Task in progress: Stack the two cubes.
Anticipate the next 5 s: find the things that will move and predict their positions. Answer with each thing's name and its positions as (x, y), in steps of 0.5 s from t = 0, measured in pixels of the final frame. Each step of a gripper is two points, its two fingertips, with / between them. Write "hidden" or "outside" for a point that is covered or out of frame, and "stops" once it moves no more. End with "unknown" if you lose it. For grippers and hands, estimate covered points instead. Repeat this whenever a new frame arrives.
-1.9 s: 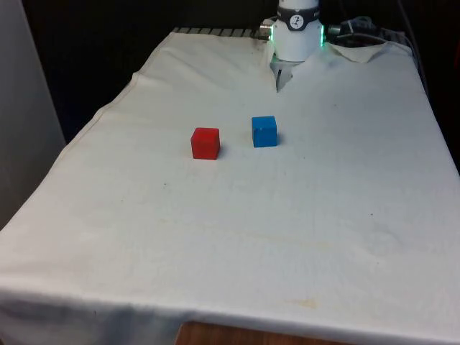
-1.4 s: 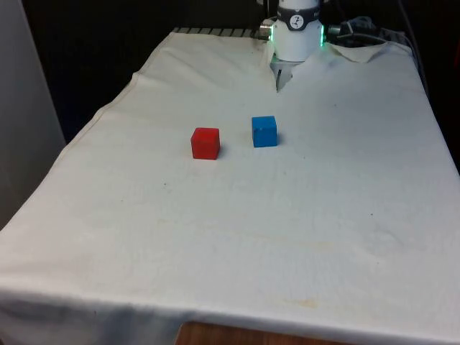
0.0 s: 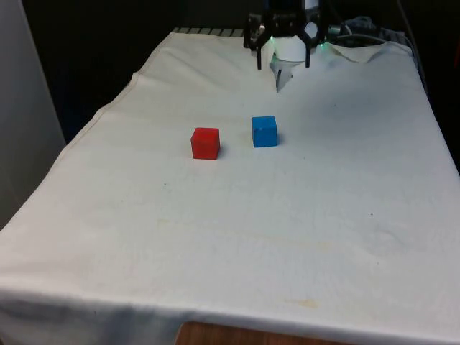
blue cube: (264, 132) (264, 132) (264, 132) (264, 132) (264, 132) (264, 132) (264, 132) (263, 125) (262, 118) (256, 106) (251, 95)
black robot gripper: (259, 69)/(308, 68) (260, 88)/(306, 87) (256, 105)/(300, 104) (245, 114)/(289, 114) (242, 121)/(286, 122) (241, 129)/(285, 130) (250, 134)/(277, 134) (249, 127)/(277, 128) (247, 120)/(276, 121) (241, 109)/(271, 110) (236, 97)/(266, 99)

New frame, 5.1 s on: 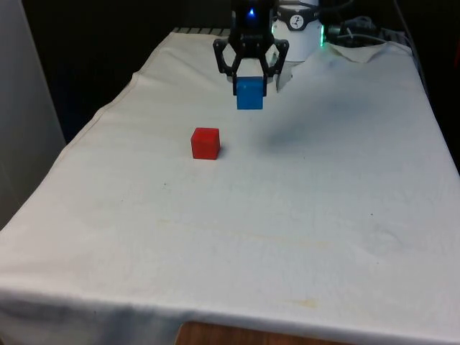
blue cube: (249, 93) (235, 92) (222, 92) (215, 97) (213, 103) (213, 109) (211, 113) (210, 116) (207, 119) (203, 122) (204, 123)
black robot gripper: (234, 95)/(265, 96) (220, 94)/(251, 96) (207, 94)/(237, 96) (200, 98)/(230, 101) (199, 104)/(228, 107) (199, 109)/(228, 112) (197, 113)/(225, 116) (195, 116)/(223, 121) (192, 119)/(220, 124) (189, 121)/(217, 127) (190, 123)/(217, 128)

